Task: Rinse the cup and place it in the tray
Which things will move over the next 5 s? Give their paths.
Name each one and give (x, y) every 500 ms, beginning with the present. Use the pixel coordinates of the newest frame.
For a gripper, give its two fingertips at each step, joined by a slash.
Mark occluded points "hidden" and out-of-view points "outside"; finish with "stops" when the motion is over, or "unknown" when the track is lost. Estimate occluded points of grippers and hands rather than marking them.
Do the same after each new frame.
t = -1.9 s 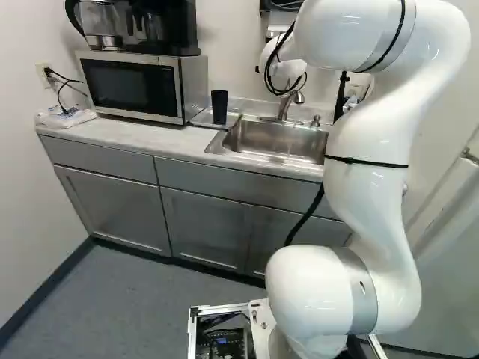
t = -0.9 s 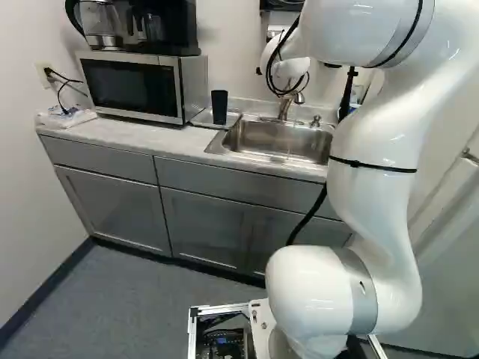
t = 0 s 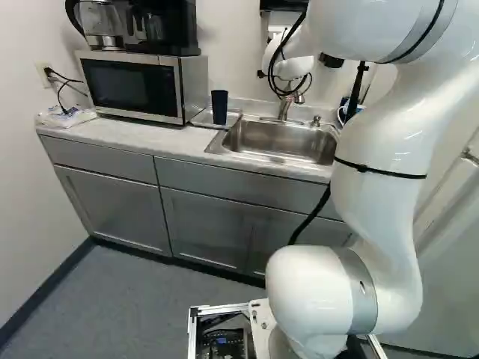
black two-finger gripper with red tips: (265, 69)/(297, 72) (268, 71)/(300, 74) (273, 79)/(306, 82) (277, 92)/(311, 95) (279, 111)/(314, 114) (280, 122)/(314, 126) stops

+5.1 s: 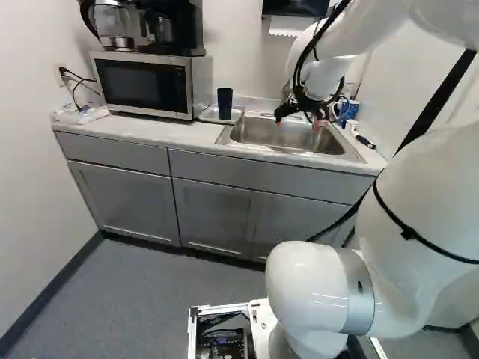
black two-finger gripper with red tips: (278, 123)/(314, 127) (278, 123)/(314, 127) (278, 123)/(314, 127) (278, 123)/(314, 127) (278, 124)/(314, 128) (278, 124)/(314, 128) (277, 125)/(313, 129) (274, 129)/(309, 133) (269, 134)/(304, 137) (262, 140)/(298, 143) (256, 147)/(294, 150)

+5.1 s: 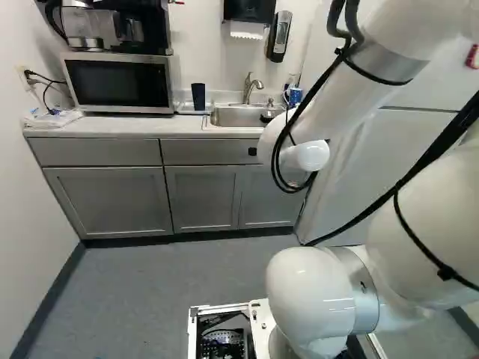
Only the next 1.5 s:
black two-finger gripper with red tips: (255, 148)/(293, 151) (252, 153)/(290, 156) (248, 159)/(287, 162) (245, 164)/(284, 167)

